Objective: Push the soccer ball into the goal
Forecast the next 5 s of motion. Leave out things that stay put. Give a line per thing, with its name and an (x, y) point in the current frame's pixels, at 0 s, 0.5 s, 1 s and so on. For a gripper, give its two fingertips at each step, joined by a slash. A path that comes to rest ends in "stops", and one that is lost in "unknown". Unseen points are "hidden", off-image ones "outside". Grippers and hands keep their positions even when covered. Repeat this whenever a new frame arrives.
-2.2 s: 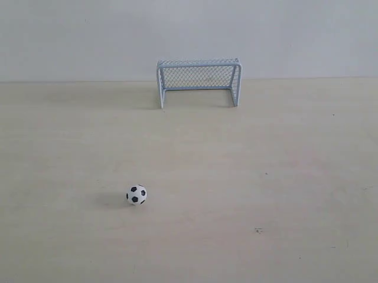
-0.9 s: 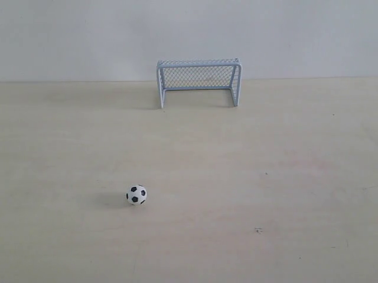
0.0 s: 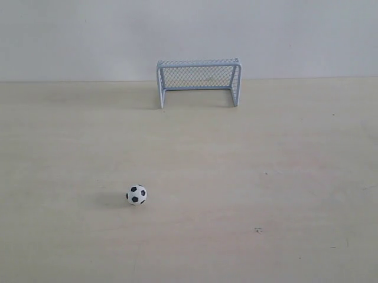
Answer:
black robot gripper: outside outside outside outside outside (202, 151)/(201, 148) (170, 181)/(171, 177) (139, 210)/(140, 206) (116, 230)/(118, 226) (123, 223)/(126, 219) (119, 230)/(121, 227)

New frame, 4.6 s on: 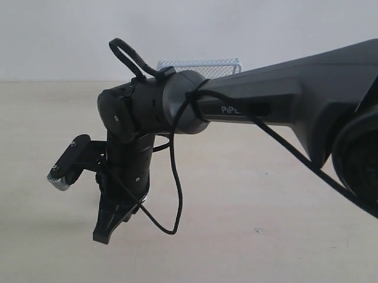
black and white soccer ball: (136, 195) (136, 195) hidden hidden (270, 144) (287, 173) (307, 217) (325, 282) hidden hidden hidden
black robot gripper: (126, 221)/(128, 217) (117, 233)/(119, 229) (176, 198)/(178, 194) (232, 188)/(233, 184) (285, 195)/(284, 190) (320, 181)/(320, 174) (341, 160)/(341, 153) outside outside outside outside

